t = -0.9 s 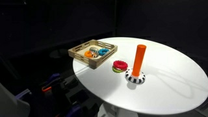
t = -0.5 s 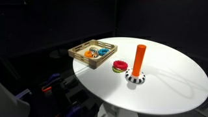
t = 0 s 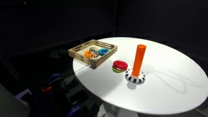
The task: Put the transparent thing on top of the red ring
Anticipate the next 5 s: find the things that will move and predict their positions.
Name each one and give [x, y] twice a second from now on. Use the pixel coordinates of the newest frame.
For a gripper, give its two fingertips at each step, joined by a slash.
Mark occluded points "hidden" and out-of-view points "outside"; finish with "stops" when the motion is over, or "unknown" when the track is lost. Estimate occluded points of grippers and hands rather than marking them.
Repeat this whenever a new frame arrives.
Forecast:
gripper: outside [106, 4]/[90, 8] [104, 15]/[93, 16] [104, 17]/[93, 17] [105, 21]/[94, 21] [101, 31]/[92, 29] [98, 43]/[90, 41] [95, 48]/[86, 46] [94, 49]/[85, 47] [94, 49]/[87, 47] [94, 50]/[88, 48]

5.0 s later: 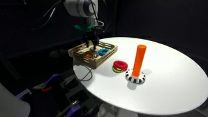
transparent ring: [94, 50] [94, 51] [98, 46] [108, 42] [117, 45] [121, 52] [120, 58] [120, 61] stops
gripper: [94, 50]/[88, 48] [93, 49]/[91, 48] [97, 44]/[95, 43] [106, 38]/[103, 37] [117, 43]/[114, 42] [119, 50]/[116, 50] [119, 57]/[116, 56] [120, 59]/[116, 58] [121, 56]/[112, 54] [115, 48]/[105, 45] [112, 34]/[101, 32]

